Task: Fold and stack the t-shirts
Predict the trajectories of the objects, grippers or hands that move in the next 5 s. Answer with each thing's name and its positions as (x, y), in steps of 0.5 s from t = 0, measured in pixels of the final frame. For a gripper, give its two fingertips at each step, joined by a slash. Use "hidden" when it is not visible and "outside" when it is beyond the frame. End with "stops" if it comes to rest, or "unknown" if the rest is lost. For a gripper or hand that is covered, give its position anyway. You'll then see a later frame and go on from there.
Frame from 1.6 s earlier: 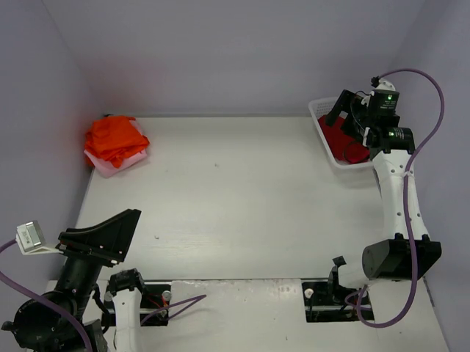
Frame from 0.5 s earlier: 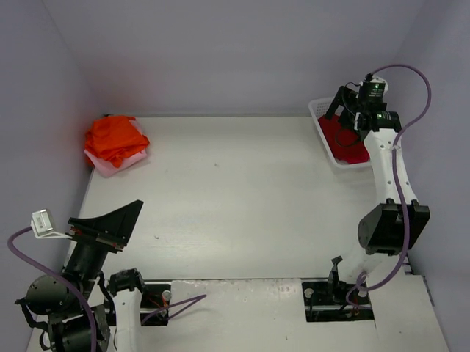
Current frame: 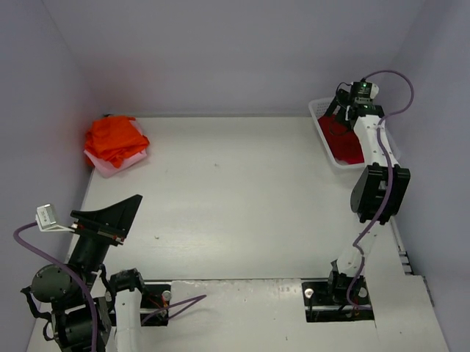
dark red t-shirt: (342, 133) (342, 133) (342, 133) (344, 130) (352, 109) (347, 91) (300, 118) (255, 163) (230, 201) (249, 207) (250, 210)
robot's right gripper: (329, 118)/(347, 129) (332, 135)/(348, 142) (342, 138)/(342, 138) (346, 128)/(346, 128) (361, 97)/(361, 97) (358, 78)/(358, 78) (298, 107)/(298, 107) (265, 155)/(265, 155) (232, 192)/(232, 192) (237, 188)/(255, 184) (244, 189)/(263, 186)

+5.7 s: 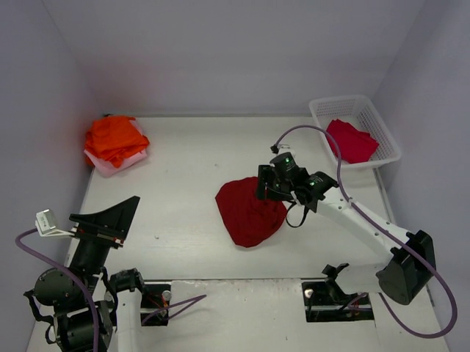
dark red t-shirt: (250, 210) (250, 210) (250, 210) (250, 210) (249, 197) (252, 184) (259, 179) (263, 171) (257, 167) (264, 171) (270, 175)
robot's left gripper: (134, 200)/(135, 190) (134, 199)/(136, 189) (135, 199)/(136, 188) (136, 200)/(137, 188) (137, 200)/(138, 188) (137, 200)/(138, 188) (139, 197)/(139, 187) (141, 191)/(139, 180) (141, 177)/(140, 163) (152, 159)/(154, 143) (212, 164)/(224, 151)
robot's right gripper: (257, 195)/(271, 195) (255, 203)/(268, 203) (255, 204)/(262, 204) (258, 204)/(260, 204) (254, 177)/(254, 177) (261, 132)/(261, 132) (272, 112)/(272, 112) (270, 92)/(270, 92) (263, 98)/(263, 98) (268, 100)/(268, 100) (279, 103)/(279, 103)

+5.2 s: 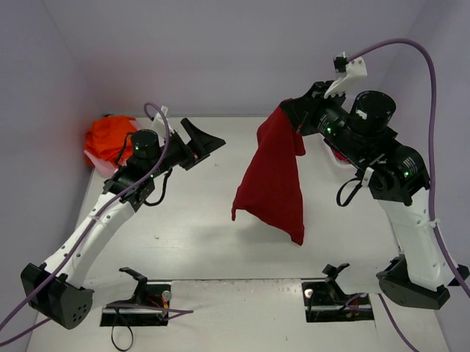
dark red t-shirt: (273, 177) (266, 165) (277, 162) (278, 159) (283, 168) (286, 179) (271, 174) (259, 181) (245, 191) (198, 171) (213, 173)
robot's left gripper: (210, 153)/(223, 142) (218, 164)/(232, 154) (229, 175)/(243, 166) (250, 175)/(250, 175) (215, 153)/(215, 153) (226, 159)/(241, 155) (258, 160)/(268, 158) (260, 162)/(260, 162) (231, 158)/(231, 158) (202, 133)/(202, 133) (209, 132)/(209, 132)
robot's right gripper: (282, 102)/(282, 102) (277, 85)/(277, 85) (282, 81)/(282, 81) (282, 87)/(282, 87) (301, 100)/(301, 100) (286, 105)/(286, 105) (278, 109)/(278, 109) (271, 114)/(271, 114) (263, 141)/(292, 137) (255, 179)/(279, 177) (216, 204)/(235, 196)

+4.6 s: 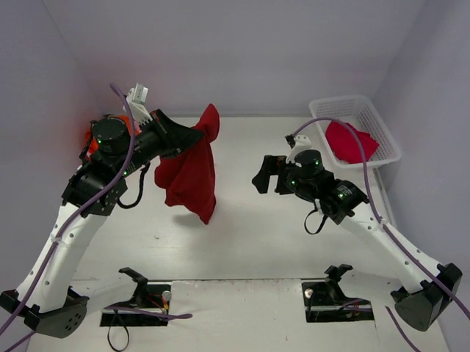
dark red t-shirt: (191, 168) (217, 174) (212, 175) (230, 172) (245, 156) (242, 153) (237, 160) (240, 161) (242, 167) (247, 182) (245, 162)
robot's left gripper: (202, 133)/(202, 133) (209, 132)/(209, 132) (196, 139)/(196, 139) (202, 169)/(216, 162) (199, 180)/(212, 173) (210, 182)/(220, 174) (234, 177)/(245, 170) (242, 168)/(243, 167) (238, 165)/(238, 165) (222, 159)/(222, 159) (234, 179)/(244, 175)
robot's right gripper: (253, 180)/(277, 179) (215, 205)/(233, 197) (231, 188)/(231, 188) (243, 144)/(243, 144) (252, 121)/(252, 121) (243, 115)/(243, 115) (235, 126)/(235, 126) (243, 130)/(243, 130) (255, 143)/(255, 143) (254, 158)/(254, 158) (247, 126)/(247, 126)

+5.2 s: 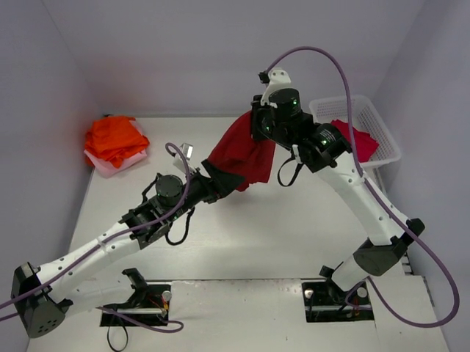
dark red t-shirt: (243, 153) (255, 132) (263, 135) (258, 143) (251, 139) (250, 138) (253, 142) (253, 145) (250, 149) (234, 166) (196, 188)
robot's left gripper: (233, 181)/(243, 177) (230, 201)/(240, 197) (248, 197)/(260, 196) (247, 185)/(256, 188) (233, 184)/(241, 190) (236, 186)/(246, 193) (233, 186)/(244, 191) (238, 179)/(241, 180) (240, 178)/(240, 178) (180, 162)/(180, 162) (177, 153)/(177, 153)
robot's right gripper: (248, 122)/(248, 122) (268, 90)/(268, 90) (284, 89)/(284, 89) (277, 95)/(277, 95) (262, 98)/(262, 98) (262, 98)/(262, 98) (269, 100)/(269, 100) (269, 104)/(269, 104) (266, 109)/(266, 109) (277, 135)/(277, 135) (241, 180)/(268, 177)

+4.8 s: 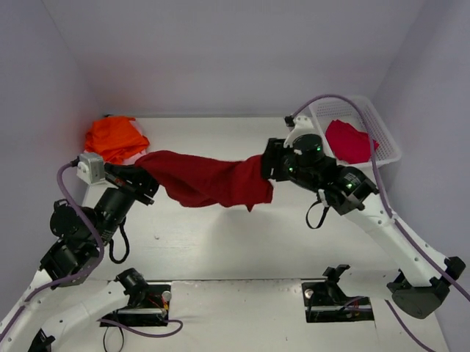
dark red t-shirt: (209, 180) (166, 204) (206, 209) (222, 211) (221, 205) (220, 202) (216, 204) (211, 204) (210, 205) (207, 203) (213, 205)
robot's left gripper: (169, 156)/(169, 156) (184, 158)/(184, 158) (197, 162)/(197, 162) (206, 166)/(206, 166) (208, 158)/(208, 158) (210, 155)/(210, 155) (200, 158)/(200, 158) (196, 161)/(196, 161) (194, 163)/(194, 163) (178, 176)/(178, 176) (172, 176)/(187, 185)
robot's right gripper: (255, 165)/(267, 164) (243, 169)/(270, 167) (223, 157)/(244, 155) (213, 152)/(224, 151) (222, 155)/(235, 153) (220, 177)/(231, 175) (221, 177)/(221, 177) (222, 171)/(236, 166) (217, 181)/(219, 180) (224, 164)/(224, 164) (227, 161)/(227, 161)

